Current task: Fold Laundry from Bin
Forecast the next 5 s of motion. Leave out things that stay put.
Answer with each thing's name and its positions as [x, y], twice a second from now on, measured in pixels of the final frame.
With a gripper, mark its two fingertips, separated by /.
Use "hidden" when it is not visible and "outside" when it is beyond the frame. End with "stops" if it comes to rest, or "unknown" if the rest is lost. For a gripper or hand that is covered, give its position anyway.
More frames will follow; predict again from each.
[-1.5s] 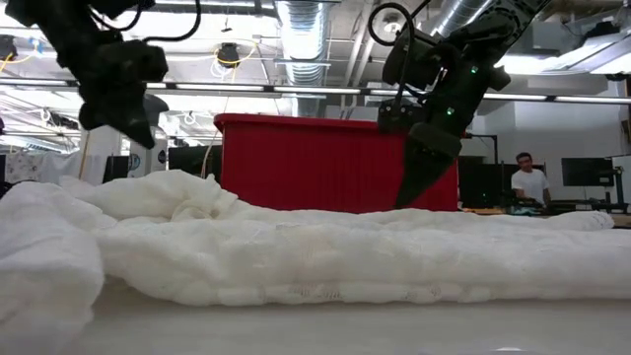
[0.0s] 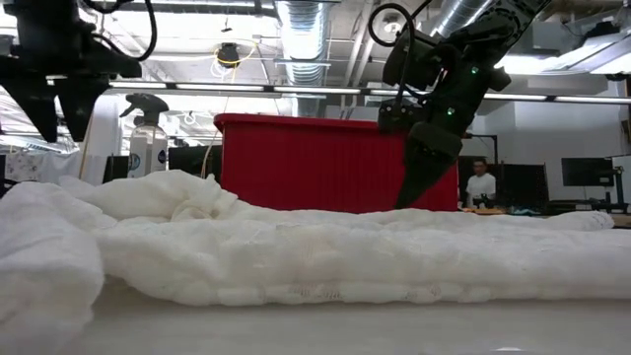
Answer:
robot's left gripper: [53, 141]/[76, 141] [66, 171]/[92, 168] [74, 186]/[100, 182] [94, 190]/[100, 189] [106, 187]/[106, 187] [118, 182]/[118, 182] [114, 172]/[114, 172] [104, 171]/[104, 171] [109, 174]/[109, 174] [88, 206]/[88, 206] [87, 201]/[94, 201]
robot's right gripper: [396, 211]/[397, 211] [396, 211]/[397, 212] [396, 211]/[397, 211] [397, 211]/[397, 212] [393, 210]/[393, 210] [421, 236]/[421, 236] [431, 244]/[431, 244] [433, 245]/[433, 245] [447, 254]/[447, 253] stops

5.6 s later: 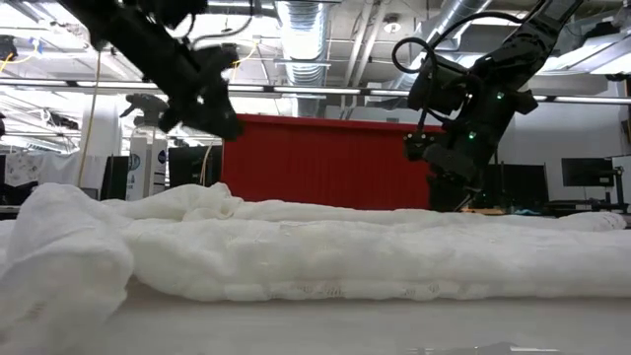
robot's left gripper: [236, 140]/[243, 135] [224, 187]/[229, 180] [216, 194]/[217, 187] [215, 203]/[215, 195] [219, 184]/[219, 184] [169, 162]/[169, 162] [142, 173]/[142, 173] [149, 169]/[149, 169] [146, 158]/[146, 158] [154, 157]/[154, 157] [159, 155]/[159, 155]
robot's right gripper: [434, 249]/[435, 249] [433, 249]/[434, 249] [432, 249]/[433, 249] [431, 248]/[432, 248] [430, 248]/[431, 247] [430, 248]/[431, 248] [396, 202]/[397, 203] [250, 117]/[263, 124] [184, 182]/[197, 177] [184, 200]/[193, 194] [191, 213]/[198, 205]

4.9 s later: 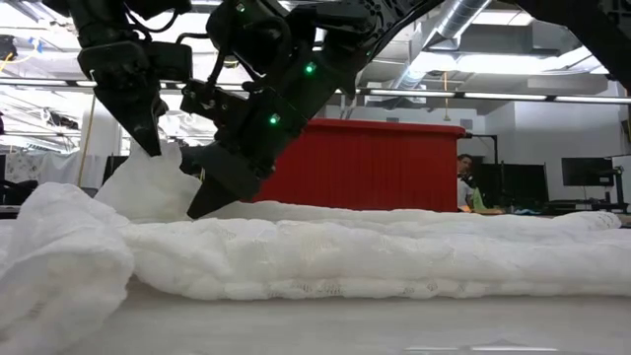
robot's left gripper: [158, 155]/[158, 155] [165, 153]/[165, 153] [166, 153]/[166, 153] [168, 152]/[168, 152] [166, 155]/[166, 155] [141, 183]/[141, 183] [146, 179]/[146, 179] [132, 177]/[132, 177] [117, 166]/[117, 166] [116, 167]/[116, 167] [138, 173]/[138, 173]
robot's right gripper: [191, 213]/[198, 205] [193, 212]/[199, 206] [186, 223]/[193, 217] [197, 228]/[198, 228] [190, 201]/[191, 201] [209, 220]/[210, 219] [217, 212]/[217, 212] [221, 182]/[222, 182] [243, 173]/[243, 173] [249, 156]/[249, 156] [266, 172]/[266, 173]

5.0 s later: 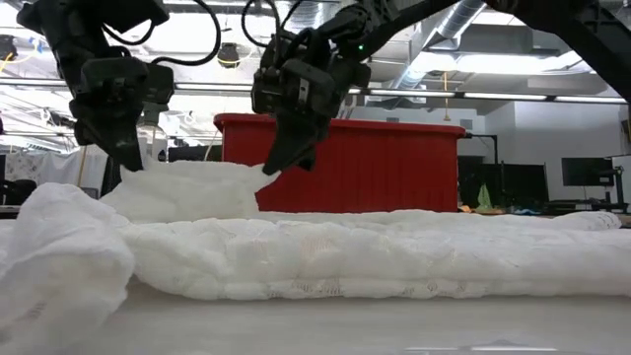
robot's left gripper: [138, 173]/[138, 173] [146, 173]/[146, 173] [145, 175]/[145, 175] [125, 193]/[130, 191] [173, 179]/[176, 178] [141, 230]/[143, 229] stops
robot's right gripper: [266, 172]/[266, 173] [264, 180]/[265, 183] [266, 186]/[267, 188] [268, 188]/[271, 193] [267, 188]/[271, 193] [251, 169]/[253, 176] [217, 165]/[217, 167] [205, 181]/[205, 181] [198, 196]/[198, 196] [212, 200]/[212, 200] [200, 151]/[200, 151]

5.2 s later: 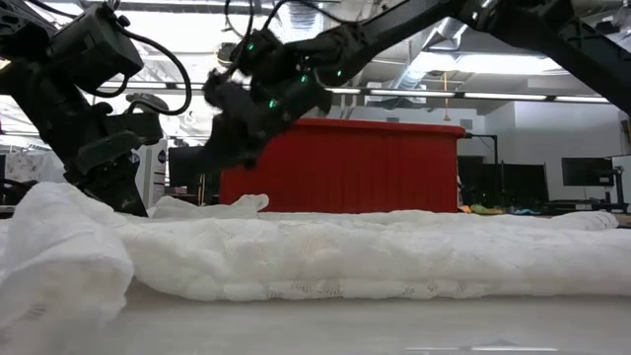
robot's left gripper: [140, 229]/[142, 229] [140, 230]/[142, 229] [140, 230]/[142, 229] [142, 229]/[143, 229] [141, 229]/[143, 229] [140, 230]/[141, 230] [140, 230]/[141, 230] [141, 229]/[142, 229] [147, 214]/[145, 215] [204, 71]/[181, 46] outside
robot's right gripper: [186, 170]/[186, 170] [186, 195]/[186, 195] [208, 202]/[208, 202] [183, 194]/[183, 194] [198, 211]/[198, 211] [206, 168]/[206, 169] [239, 202]/[239, 202] [248, 202]/[248, 202] [285, 110]/[285, 111] outside outside

